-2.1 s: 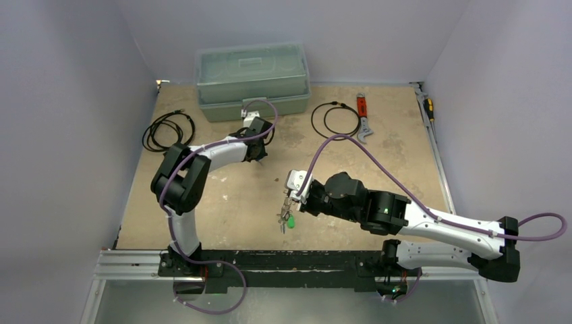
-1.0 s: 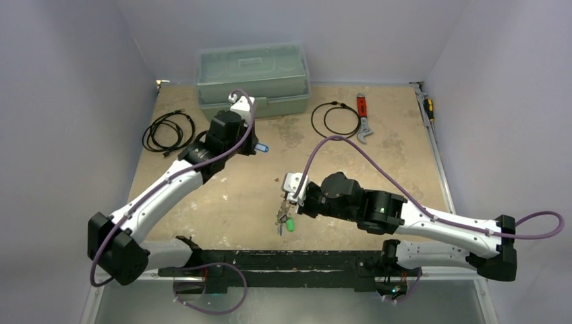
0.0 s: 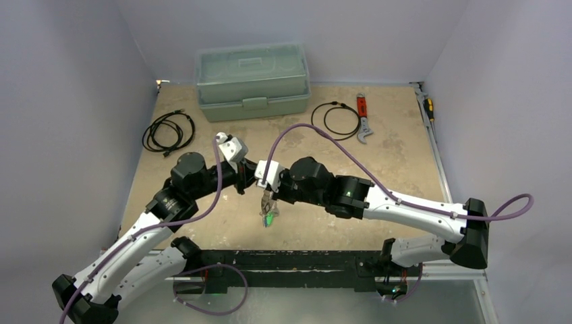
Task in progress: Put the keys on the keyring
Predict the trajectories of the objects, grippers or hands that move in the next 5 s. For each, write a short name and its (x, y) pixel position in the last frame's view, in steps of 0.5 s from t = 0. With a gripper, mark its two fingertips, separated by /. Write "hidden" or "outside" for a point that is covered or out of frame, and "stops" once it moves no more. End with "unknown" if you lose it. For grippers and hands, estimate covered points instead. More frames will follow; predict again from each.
metal keyring with tagged keys: (267, 206) (270, 206) (273, 207) (275, 213) (276, 213) (276, 213) (279, 214) (280, 218) stops
key with blue tag: hidden hidden (265, 175) (270, 182) (273, 190) (274, 194) (274, 196) (273, 197) (275, 199) stops
robot's left gripper: (267, 168)/(268, 169) (270, 173)/(271, 174) (266, 167)/(267, 168) (269, 174)/(270, 175) (275, 187)/(275, 189) (276, 191)/(277, 193) (277, 192)/(277, 193) (274, 185)/(274, 186) (276, 194)/(276, 195) stops
robot's right gripper: (270, 184)/(270, 184) (269, 180)/(269, 180) (274, 190)/(274, 190) (277, 195)/(277, 195) (278, 195)/(278, 195) (279, 195)/(279, 195) (280, 195)/(280, 195) (280, 204)/(280, 204) stops

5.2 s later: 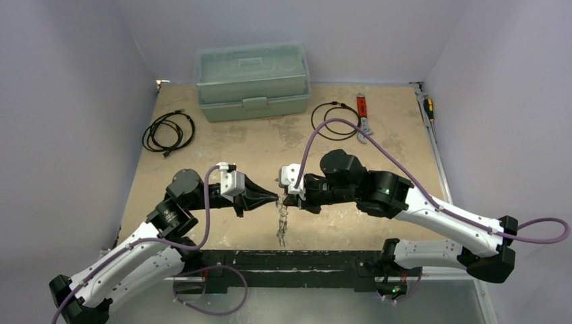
robot's left gripper: (278, 196)/(278, 197) (279, 200)/(279, 202) (278, 199)/(278, 201) (277, 197)/(277, 198) (278, 200)/(278, 202) (279, 202)/(279, 203) (279, 202)/(279, 203) (279, 202)/(279, 203) (280, 201)/(280, 203) (274, 179)/(279, 208) (277, 183)/(279, 193)
robot's right gripper: (284, 202)/(284, 202) (283, 202)/(283, 202) (283, 202)/(283, 202) (283, 204)/(283, 204) (283, 203)/(283, 203) (282, 204)/(282, 204) (284, 202)/(284, 202) (286, 199)/(286, 199) (287, 197)/(287, 197) (285, 189)/(285, 189) (278, 187)/(278, 187)

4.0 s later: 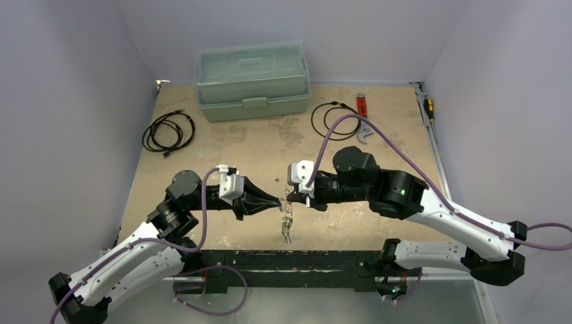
metal keyring with tagged keys: (288, 216) (285, 214) (282, 211) (278, 210) (278, 210) (278, 211) (279, 211) (280, 211) (279, 208) (277, 204) (276, 201)
key with blue tag: (281, 207) (279, 203) (277, 200) (275, 198) (275, 199) (275, 200) (274, 200) (274, 200) (273, 197) stops
robot's left gripper: (279, 200)/(280, 203) (274, 179)/(278, 207) (277, 183)/(279, 192) (272, 178)/(275, 192) (273, 186)/(274, 193) (276, 192)/(276, 194) (276, 190)/(276, 192) (276, 191)/(276, 192) (275, 190)/(275, 191) (270, 188)/(271, 196) (269, 188)/(270, 197)
robot's right gripper: (287, 197)/(287, 197) (285, 188)/(285, 188) (278, 187)/(278, 187) (278, 189)/(278, 189) (278, 191)/(278, 191) (276, 192)/(276, 192) (277, 194)/(279, 178) (274, 193)/(276, 183) (275, 189)/(275, 189) (278, 183)/(278, 183) (277, 183)/(277, 183)

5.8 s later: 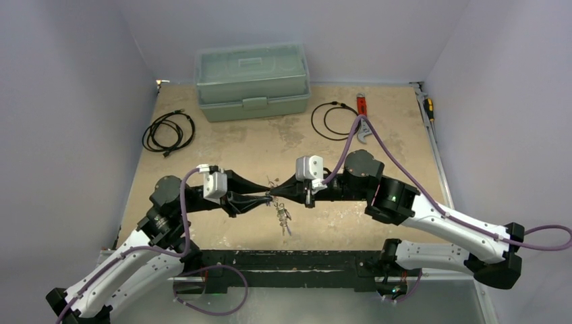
metal keyring with tagged keys: (281, 209) (276, 212) (276, 205) (276, 202) (277, 200) (278, 205) (279, 216) (278, 220) (279, 220) (282, 218) (275, 220)
robot's left gripper: (271, 189)/(272, 197) (271, 192)/(271, 194) (271, 187)/(272, 188) (273, 184)/(274, 185) (273, 184)/(273, 185) (274, 188)/(275, 190) (276, 199)/(276, 201) (275, 202)/(275, 204) (275, 202)/(275, 204) (270, 195)/(270, 206) (268, 193)/(269, 200)
robot's right gripper: (269, 191)/(269, 191) (267, 191)/(267, 191) (272, 161)/(285, 144) (272, 109)/(288, 116) (289, 103)/(295, 118) (278, 143)/(299, 126) (280, 196)/(282, 178) (275, 202)/(275, 193) (273, 199)/(273, 199) (279, 200)/(279, 200) (273, 202)/(273, 202)

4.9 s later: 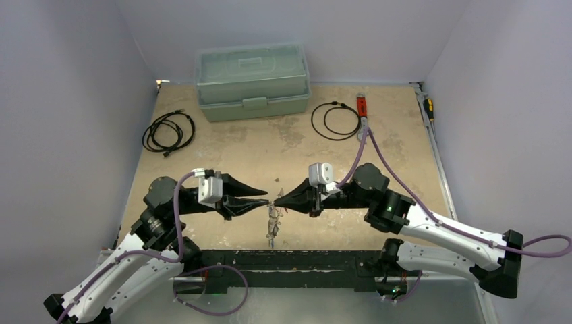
key with blue tag: (270, 209) (271, 208) (270, 207) (268, 207) (270, 206) (270, 205) (269, 204) (268, 203) (269, 203) (272, 201) (271, 197)
robot's right gripper: (274, 202)/(274, 202) (271, 199)/(271, 199) (271, 196)/(271, 196) (267, 196)/(267, 196) (266, 194)/(266, 194) (271, 186)/(273, 170) (272, 194)/(272, 184) (271, 193)/(271, 186) (270, 193)/(270, 191) (272, 195)/(272, 195) (275, 186)/(275, 186)

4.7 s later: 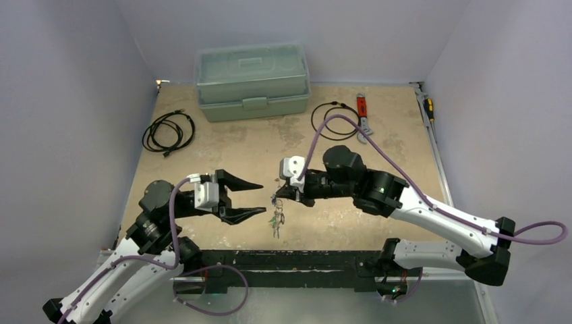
key with blue tag: (273, 200) (269, 194) (264, 199) (261, 202) (264, 202) (266, 204) (267, 205) (267, 206) (268, 205) (270, 198) (271, 194)
robot's left gripper: (264, 187)/(266, 207) (262, 185)/(264, 200) (262, 182)/(264, 196) (266, 188)/(267, 196) (268, 193)/(268, 195) (272, 196)/(272, 197) (273, 197)/(273, 199) (273, 197)/(273, 199) (271, 197)/(272, 201) (259, 179)/(263, 195) (262, 182)/(265, 203)
robot's right gripper: (276, 193)/(276, 193) (272, 186)/(272, 186) (270, 189)/(270, 189) (265, 193)/(265, 193) (265, 197)/(265, 188) (275, 196)/(275, 174) (274, 194)/(274, 186) (270, 195)/(270, 193) (269, 197)/(269, 197) (275, 193)/(275, 193) (271, 189)/(271, 189)

